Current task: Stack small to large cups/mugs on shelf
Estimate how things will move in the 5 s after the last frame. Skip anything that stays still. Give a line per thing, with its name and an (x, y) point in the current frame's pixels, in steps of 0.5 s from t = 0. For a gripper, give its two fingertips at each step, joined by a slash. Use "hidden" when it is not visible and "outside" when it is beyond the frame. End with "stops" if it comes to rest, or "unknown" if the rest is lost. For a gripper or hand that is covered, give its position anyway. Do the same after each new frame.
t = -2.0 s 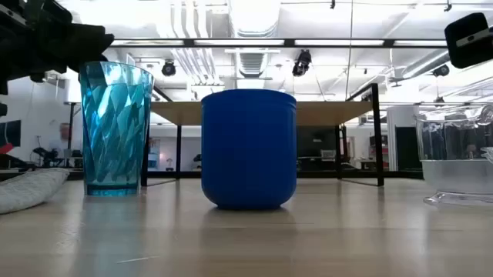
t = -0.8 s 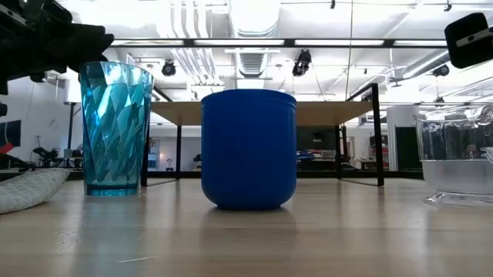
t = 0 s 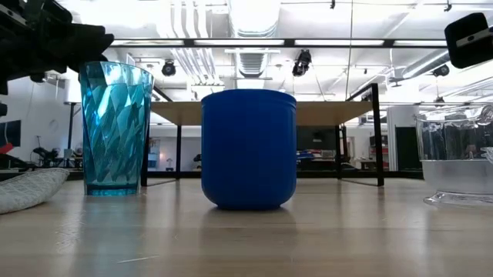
robot's left gripper: (112, 44)/(105, 39) (112, 44)/(105, 39) (112, 43)/(105, 37) (115, 2)/outside outside outside outside outside outside outside outside
robot's right gripper: outside outside outside outside outside outside outside outside outside outside (469, 83)/(465, 88)

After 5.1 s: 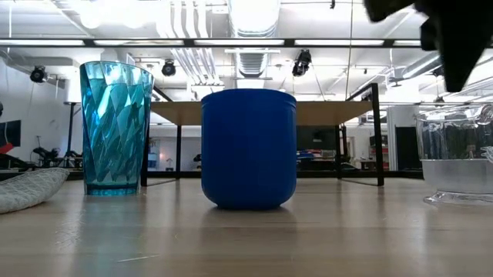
clear glass mug: (460, 156) (460, 156) (460, 156) (460, 156) (457, 155) (383, 102) (283, 37) (242, 51) (216, 65) (216, 68) (215, 72)
robot's left gripper: outside outside outside outside outside outside outside (185, 26)/(187, 22) (193, 64)/(196, 61) (196, 82)/(200, 79) (192, 91)/(196, 88)
robot's right gripper: (453, 89)/(452, 94) (443, 91)/(445, 96) (449, 102)/(450, 105) (443, 106)/(445, 109) (443, 131)/(444, 134) (378, 67)/(378, 67) (284, 11)/(284, 11) (236, 40)/(236, 40) (217, 52)/(217, 52) (215, 54)/(215, 54) (215, 62)/(215, 62)

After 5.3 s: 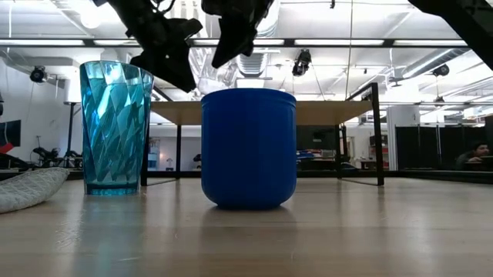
clear glass mug: (215, 75) (215, 73) (218, 75) (218, 75) (218, 75) (206, 77) (199, 79) stops
robot's left gripper: (192, 88)/(195, 86) (190, 82)/(194, 79) (190, 80)/(193, 77) (179, 43)/(183, 39) (173, 32)/(175, 27) (174, 36)/(177, 32) (174, 31)/(177, 27) (173, 17)/(175, 11) (173, 15)/(175, 9) (173, 5)/outside (172, 4)/outside
robot's right gripper: (214, 65)/(214, 65) (212, 65)/(212, 65) (204, 58)/(205, 60) (230, 39)/(230, 41) (238, 67)/(238, 67) (227, 72)/(227, 73) (232, 70)/(232, 70) (267, 29)/(267, 29) outside (284, 5)/(284, 11) (271, 69)/(281, 79)

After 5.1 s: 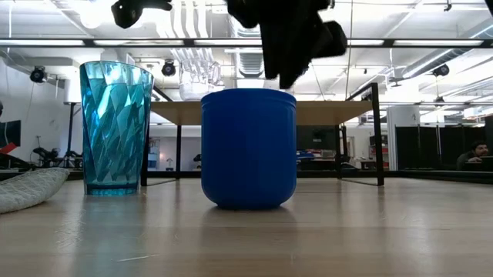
dark blue plastic cup: (249, 148) (244, 148) (252, 147) (275, 42) (258, 50) (259, 63) (258, 66) (257, 64) (262, 74) stops
robot's left gripper: (171, 2)/outside outside outside outside outside outside outside outside stops
robot's right gripper: (274, 80)/(284, 88) (269, 104)/(282, 111) (278, 118)/(281, 120) (286, 41)/(287, 41) (270, 42)/(270, 42) (271, 58)/(271, 58) (273, 51)/(273, 51) (275, 55)/(275, 55) (283, 73)/(283, 73) (272, 64)/(277, 66) (273, 56)/(278, 58)

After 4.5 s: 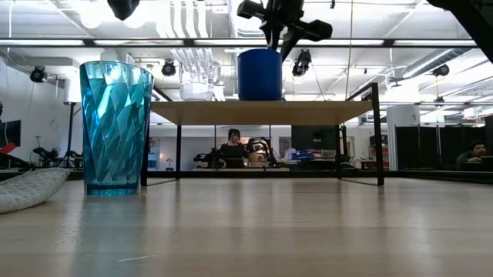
tall teal faceted tumbler: (115, 127) (115, 127) (115, 127) (115, 127) (115, 127) (115, 127) (115, 127) (115, 127) (115, 127) (104, 124) (104, 124)
robot's left gripper: outside outside outside outside outside outside (137, 12)/(137, 5) (105, 17)/(101, 8) (108, 63)/(101, 57) (113, 40)/(106, 32) (101, 43)/(93, 34)
robot's right gripper: (272, 64)/(277, 66) (273, 56)/(278, 58) (273, 37)/(275, 38) (278, 46)/(278, 46) (271, 59)/(272, 59) (260, 62)/(260, 62) (253, 26)/(253, 26) (236, 3)/(241, 10) outside/(232, 9) stops

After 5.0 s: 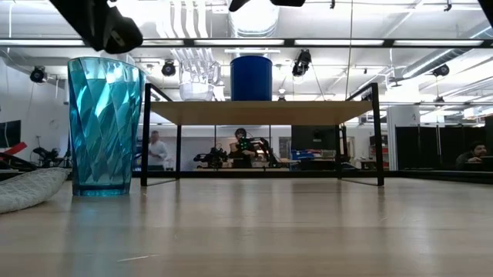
tall teal faceted tumbler: (104, 124) (114, 127) (173, 94) (211, 96) (246, 100) (264, 114) (268, 112) (280, 116) (271, 119) (266, 98) (247, 96)
robot's left gripper: (101, 43)/(93, 34) (110, 71)/(107, 69) (165, 20)/(165, 19) (191, 36)/(191, 35) (234, 22)/(234, 22) (255, 46)/(255, 45) (262, 32)/(262, 32) (274, 27)/(272, 15) (276, 62)/(273, 52) (257, 64)/(257, 63) (245, 65)/(245, 65)
robot's right gripper: outside/(232, 9) outside/(232, 8) (254, 1)/(258, 8) outside outside outside outside outside outside outside outside

